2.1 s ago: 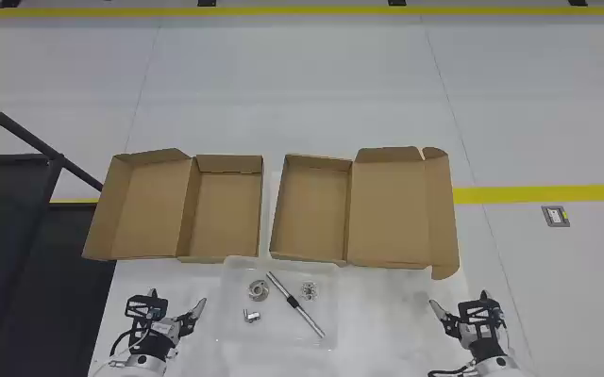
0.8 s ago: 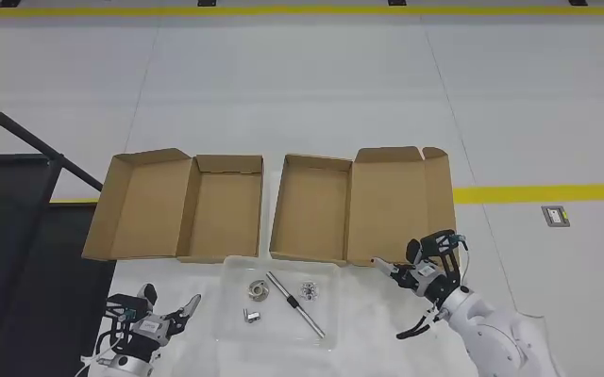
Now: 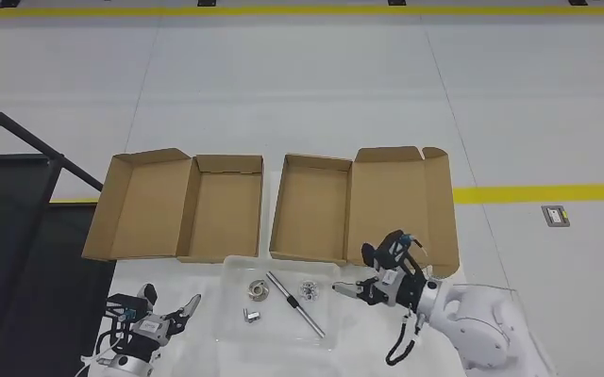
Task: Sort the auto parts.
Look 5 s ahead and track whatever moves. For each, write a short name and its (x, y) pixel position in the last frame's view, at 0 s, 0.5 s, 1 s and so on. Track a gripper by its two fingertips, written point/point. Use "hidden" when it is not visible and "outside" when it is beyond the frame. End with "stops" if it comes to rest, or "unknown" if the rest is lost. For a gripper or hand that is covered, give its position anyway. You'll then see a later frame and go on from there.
round perforated silver hub: (309, 290) (309, 290) (309, 290) hidden hidden hidden hidden (291, 243) hidden hidden hidden
robot's right gripper: (333, 289)/(365, 247) (303, 288)/(328, 251) (300, 304)/(326, 262) (290, 312)/(322, 271) (286, 312)/(322, 272) (288, 306)/(326, 273) (292, 288)/(308, 274) (285, 245)/(303, 230) (294, 232)/(313, 221) (309, 193)/(327, 191) (304, 207)/(322, 204)

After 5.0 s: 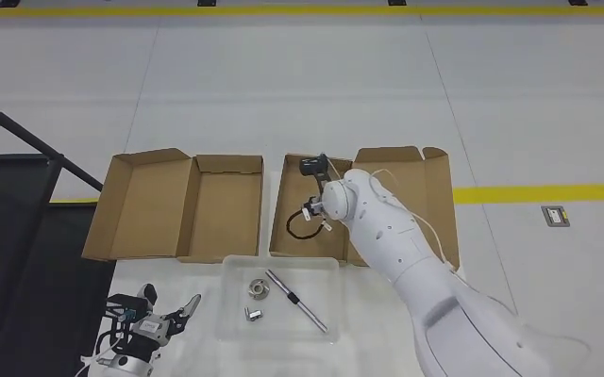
robot's right gripper: (304, 207)/(322, 204) (306, 218)/(324, 215) (306, 218)/(324, 215) (294, 221)/(336, 213) (282, 214)/(328, 201) (257, 258)/(306, 221) (259, 302)/(303, 251) (271, 325)/(297, 269) (270, 325)/(296, 271) (273, 320)/(298, 270) (279, 313)/(296, 283)

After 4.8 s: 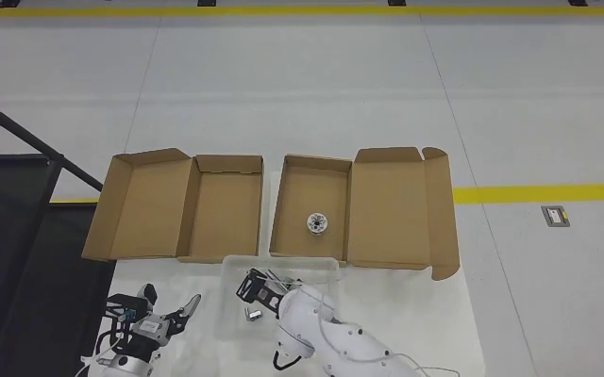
metal rod with black band: (296, 302) (296, 302) (296, 302) (296, 302) (292, 293) (287, 285) (301, 243) (312, 207) (308, 194) (297, 201) (294, 212)
robot's right gripper: (277, 312)/(295, 280) (283, 310)/(297, 288) (285, 306)/(297, 288) (287, 302)/(294, 292) (281, 296)/(282, 295) (280, 282)/(281, 280) (287, 261)/(289, 259) (314, 197)/(315, 197) (306, 186)/(307, 186) (294, 193)/(295, 193) (290, 204)/(294, 204)

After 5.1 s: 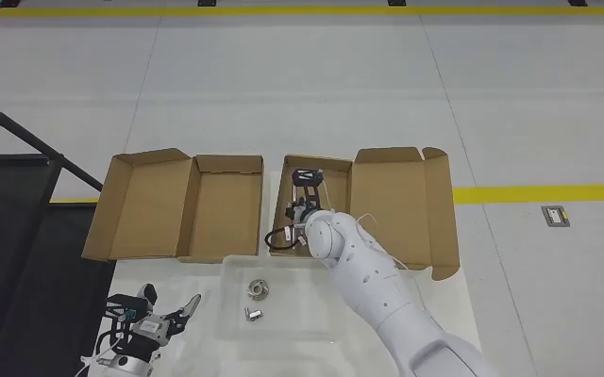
robot's left gripper: (145, 286)/(201, 297) (145, 286)/(201, 297) (145, 286)/(201, 296) (166, 261)/(217, 292) (202, 250)/(249, 289) (223, 250)/(267, 294) (233, 256)/(271, 304) (239, 265)/(273, 312) (243, 268)/(280, 310) (250, 270)/(277, 293) (250, 275)/(269, 291)
robot's right gripper: (285, 204)/(299, 204) (275, 195)/(296, 194) (253, 211)/(285, 198) (248, 233)/(295, 205) (258, 290)/(298, 234) (269, 340)/(294, 267) (286, 335)/(312, 265) (302, 347)/(327, 276) stops

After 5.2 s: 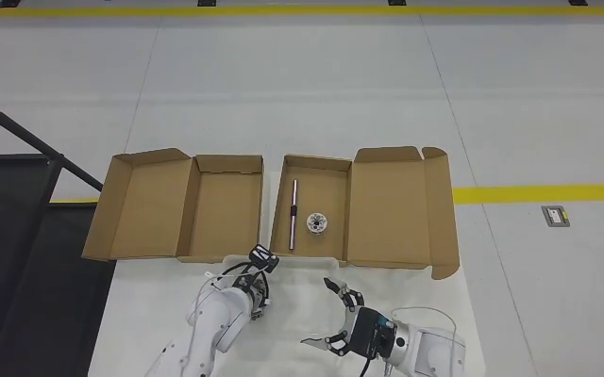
round steel flange: (259, 289) (259, 289) (254, 272) (248, 254) (237, 236) (234, 211) (234, 199) (235, 203) stops
robot's left gripper: (250, 277)/(268, 291) (255, 283)/(262, 288) (257, 278)/(263, 284) (242, 245)/(250, 250) (235, 240)/(244, 243) (233, 192)/(240, 191) (229, 194)/(236, 192) (215, 197)/(251, 191) (218, 188)/(257, 186) (211, 216)/(253, 234) (220, 253)/(258, 301)

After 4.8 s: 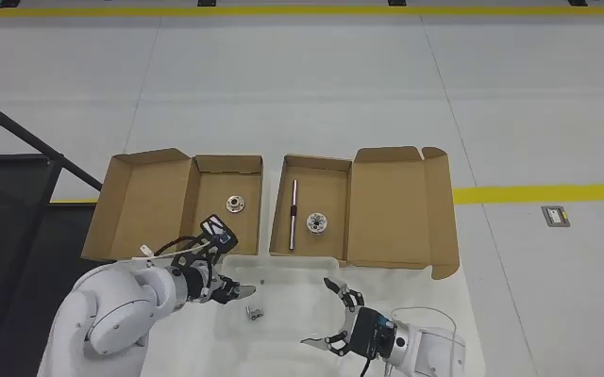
small metal fitting: (255, 314) hidden hidden hidden hidden hidden hidden hidden hidden (256, 233) (248, 216)
robot's left gripper: (218, 248)/(256, 292) (224, 256)/(260, 304) (247, 274)/(269, 322) (250, 291)/(265, 330) (255, 301)/(264, 329) (258, 297)/(266, 319) (257, 301)/(265, 320) (267, 300)/(268, 303) (270, 259)/(272, 262) (268, 248)/(270, 250) (232, 196)/(234, 197)

